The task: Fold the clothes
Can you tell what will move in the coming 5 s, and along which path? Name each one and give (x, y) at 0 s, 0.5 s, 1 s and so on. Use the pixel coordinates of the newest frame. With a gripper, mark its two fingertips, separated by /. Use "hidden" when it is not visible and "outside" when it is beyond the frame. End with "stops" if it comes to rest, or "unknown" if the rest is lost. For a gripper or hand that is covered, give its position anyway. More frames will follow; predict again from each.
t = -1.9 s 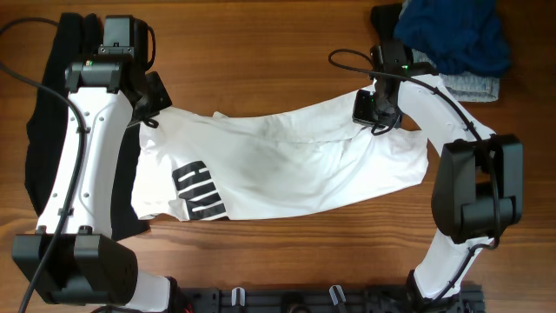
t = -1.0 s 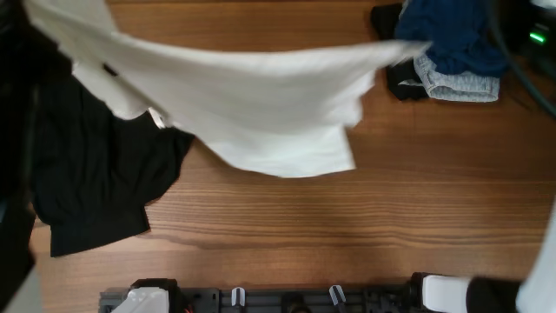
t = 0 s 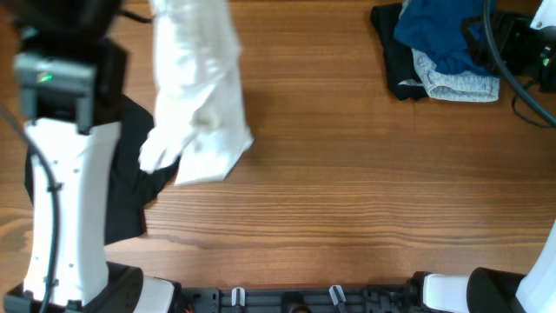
white T-shirt with black lettering: (196, 91) (223, 101) (239, 106) (238, 107) (237, 106) (256, 97) (256, 109) (248, 117) (243, 120) (243, 120) (250, 108)
robot's left gripper: outside (200, 99)/(200, 99) (227, 122)/(227, 122) (183, 110)/(183, 110) (180, 109)/(180, 109) (134, 88)/(135, 88) (108, 95)/(108, 95) (101, 95)/(102, 95) stops
robot's right gripper: (465, 29)/(498, 30) (437, 29)/(466, 32) (331, 30)/(357, 32) (273, 67)/(294, 77) (261, 70)/(267, 73) (349, 48)/(349, 48) (350, 88)/(354, 89) (349, 97)/(371, 100) (308, 149)/(324, 148) (302, 151)/(317, 149) (319, 143)/(320, 143)

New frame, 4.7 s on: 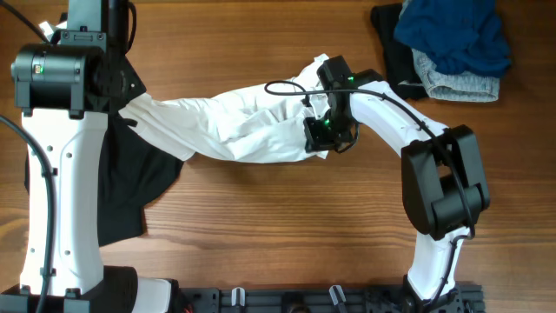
white T-shirt with black lettering: (243, 120) (254, 100) (265, 81) (262, 81) (253, 91) (272, 37) (256, 17) (257, 44) (260, 100) (274, 73) (264, 13)
robot's left gripper: (103, 93)/(103, 93) (98, 89)/(98, 89) (78, 47)/(78, 47) outside outside outside outside outside outside outside outside
robot's right gripper: (308, 149)/(311, 148) (370, 106)/(371, 106) (424, 71)/(424, 71) (528, 29)/(528, 29) outside outside outside outside outside outside outside

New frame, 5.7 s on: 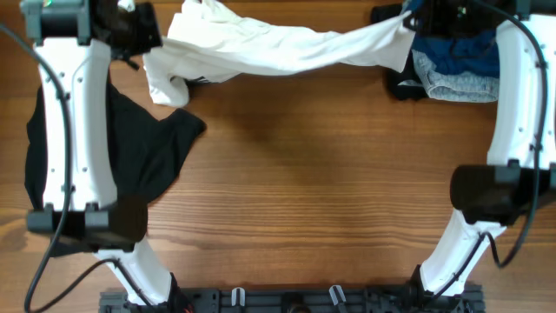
white T-shirt with black lettering: (265, 48) (282, 80) (278, 130) stops
robot's left gripper: (145, 42)/(145, 42) (143, 119)/(143, 119) (156, 213)/(158, 212) (160, 198)/(162, 197) (180, 234)/(204, 218) (176, 237)/(203, 209) (179, 234)/(197, 213) (195, 217)/(195, 217) (190, 197)/(190, 197) stops
robot's right gripper: (407, 27)/(408, 27) (443, 92)/(444, 92) (416, 186)/(416, 186) (419, 170)/(424, 172) (409, 164)/(425, 170) (404, 155)/(427, 163) (402, 155)/(426, 163) (401, 158)/(425, 167) (397, 189)/(411, 197) (396, 201)/(413, 214) (398, 205)/(398, 205)

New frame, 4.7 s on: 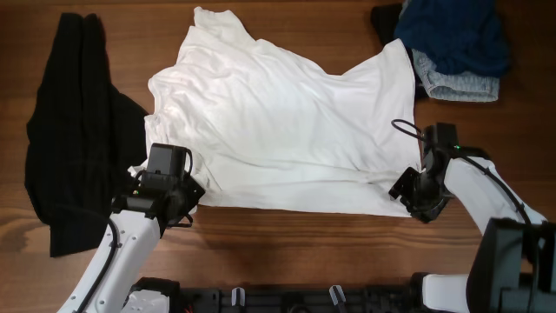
robot's left gripper: (187, 196)/(188, 196) (184, 198)/(184, 198) (163, 190)/(163, 189) (153, 201)/(153, 200) (167, 142)/(167, 141) (172, 125)/(180, 120) (159, 125)/(194, 104) (160, 124)/(194, 106) (170, 119)/(185, 111) (177, 112)/(177, 112) (171, 125)/(186, 120)
robot's right gripper: (395, 198)/(412, 212) (398, 207)/(398, 207) (420, 192)/(420, 192) (425, 189)/(425, 189) (422, 154)/(422, 154) (412, 143)/(417, 145) (381, 140)/(398, 145) (382, 150)/(400, 154) (392, 150)/(399, 152) (399, 137)/(399, 137) (407, 123)/(408, 123)

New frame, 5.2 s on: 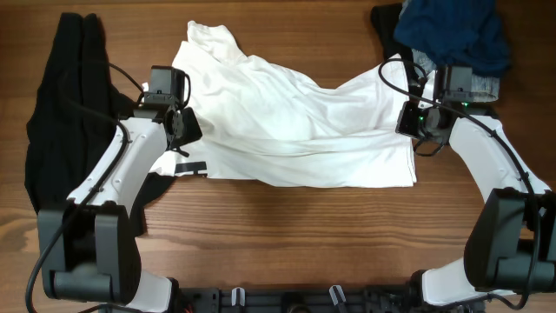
robot's left gripper: (171, 137)/(188, 131) (184, 139)/(190, 137) (185, 104)/(185, 104) (159, 117)/(159, 117) (141, 121)/(171, 106) (135, 52)/(174, 39) (164, 46)/(195, 39) (185, 37)/(213, 33) (193, 25)/(206, 23) (194, 19)/(198, 19) (184, 33)/(212, 30)
robot's right gripper: (406, 122)/(407, 122) (406, 122)/(406, 122) (406, 122)/(406, 122) (412, 120)/(412, 120) (403, 114)/(419, 118) (415, 48)/(449, 54) (397, 51)/(431, 52) (397, 50)/(431, 51) (395, 50)/(428, 52) (393, 52)/(426, 54) (391, 54)/(424, 55)

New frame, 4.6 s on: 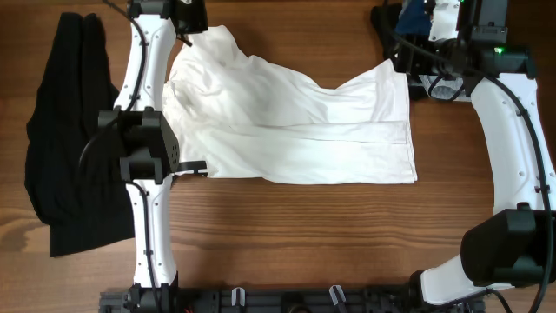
white T-shirt with black lettering: (271, 122) (271, 122) (271, 122) (271, 122) (271, 122) (271, 122) (271, 122) (275, 124) (278, 126) stops
robot's left gripper: (193, 22)/(201, 21) (183, 35)/(209, 32) (198, 37)/(202, 36) (188, 18)/(188, 18) (183, 15)/(183, 15) (183, 15)/(183, 15) (183, 15)/(183, 15) (175, 24)/(175, 24) (176, 65)/(176, 65) (180, 75)/(180, 75) (180, 75)/(180, 75)
robot's right gripper: (392, 52)/(425, 54) (391, 54)/(424, 55) (391, 54)/(424, 56) (388, 48)/(419, 49) (383, 53)/(414, 54) (388, 56)/(404, 57) (396, 59)/(396, 59) (413, 53)/(413, 53) (396, 71)/(402, 71) (378, 95)/(392, 99) (379, 99)/(392, 104)

